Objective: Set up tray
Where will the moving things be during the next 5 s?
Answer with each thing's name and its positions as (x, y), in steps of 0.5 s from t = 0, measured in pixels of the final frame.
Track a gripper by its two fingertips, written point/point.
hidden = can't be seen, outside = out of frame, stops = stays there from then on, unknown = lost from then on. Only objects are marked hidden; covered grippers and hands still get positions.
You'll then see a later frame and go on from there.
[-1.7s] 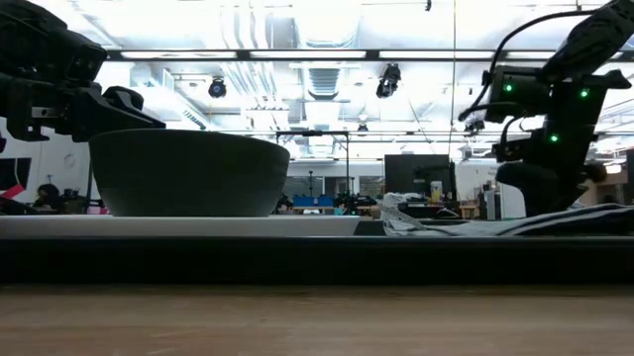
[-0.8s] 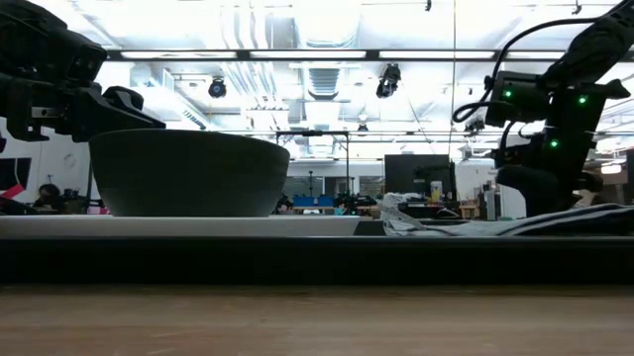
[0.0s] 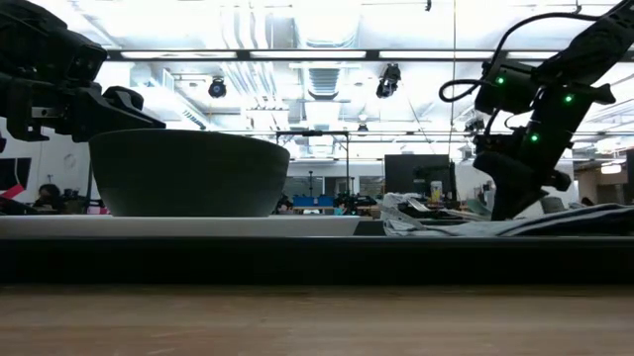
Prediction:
fork with white handle: (458, 214) (452, 207) (449, 204) (453, 203) (456, 203) (452, 199) (443, 193) (428, 194) (417, 204) (429, 207) (447, 209)
robot's right gripper: (497, 224)/(499, 224) (491, 222)/(493, 223) (474, 206)/(475, 207) (477, 201)/(479, 202) (500, 217)/(503, 218) (472, 202)/(476, 203) (470, 192)/(475, 193) (441, 196)/(448, 198) (418, 206)/(426, 208) (442, 206)/(450, 209) (455, 209)/(463, 211)

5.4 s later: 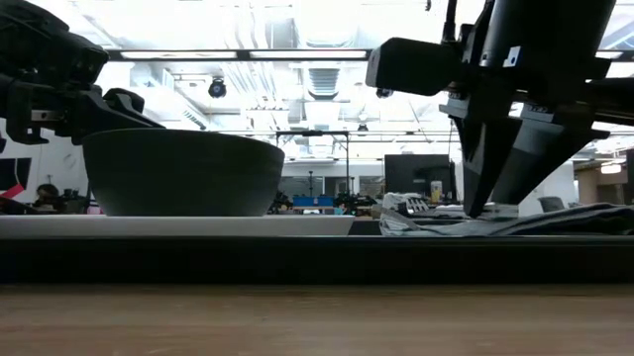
fork with white handle: (463, 210) (469, 212) (474, 214) (476, 217) (479, 221) stops
robot's right gripper: (478, 212)/(486, 213) (493, 216)/(502, 217) (488, 218)/(499, 219) (487, 220)/(499, 221) (489, 221)/(506, 223) (488, 226)/(519, 229) (488, 217)/(514, 219) (510, 199)/(535, 198) (508, 150)/(529, 148) (541, 163)/(559, 162) (570, 176)/(586, 175)

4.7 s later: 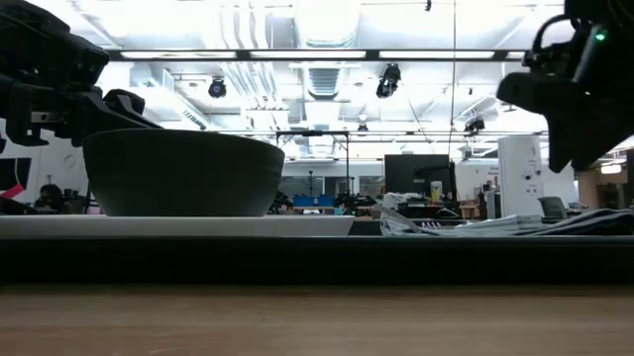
robot's right gripper: (554, 169)/(571, 169) (570, 178)/(586, 178) (538, 169)/(551, 168) (509, 175)/(521, 174) (484, 176)/(496, 178) (486, 186)/(497, 188) (470, 186)/(486, 190) (463, 208)/(489, 213) (451, 213)/(473, 215) (454, 212)/(475, 213) (464, 227)/(486, 228)

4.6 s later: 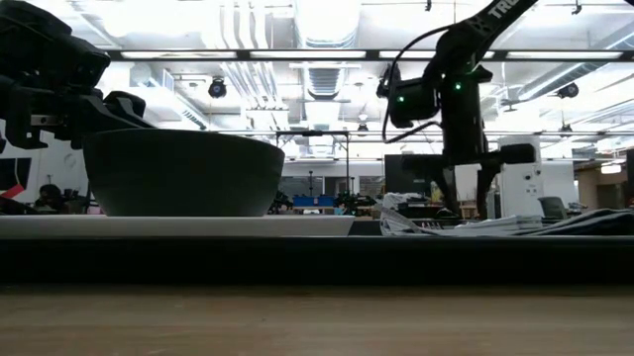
spoon with teal handle: hidden hidden hidden hidden hidden (453, 208) (433, 178) (438, 174) (452, 186) (450, 195) (448, 204)
robot's right gripper: (457, 215)/(479, 215) (460, 228)/(481, 229) (453, 231)/(474, 233) (457, 231)/(477, 233) (466, 236)/(472, 236) (466, 212)/(473, 212) (431, 176)/(438, 177) (452, 164)/(461, 166) (486, 199)/(497, 201) (448, 213)/(461, 215) (470, 212)/(485, 214)

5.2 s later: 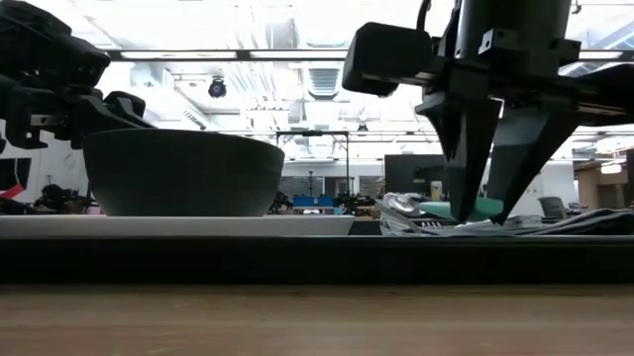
spoon with teal handle: (448, 208) (451, 219) (452, 229) (448, 231) stops
robot's right gripper: (470, 217)/(485, 219) (466, 225)/(481, 227) (475, 251)/(490, 253) (463, 252)/(490, 255) (464, 214)/(493, 217) (494, 175)/(519, 174) (517, 136)/(545, 137) (570, 174)/(598, 174) (574, 180)/(598, 182) (553, 188)/(575, 188) (547, 208)/(567, 207)

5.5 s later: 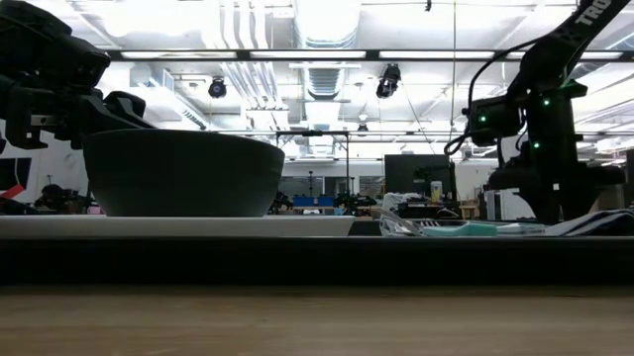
knife with white handle: hidden hidden hidden (533, 208) (555, 200) (556, 194) (531, 201) (540, 219) (541, 230) stops
robot's right gripper: (561, 245)/(581, 242) (557, 238)/(559, 238) (541, 231)/(543, 231) (519, 209)/(522, 210) (555, 207)/(559, 208) (541, 191)/(545, 191) (527, 211)/(531, 212) (529, 235)/(533, 235) (531, 247)/(536, 247) (516, 244)/(546, 245) (509, 232)/(547, 234)

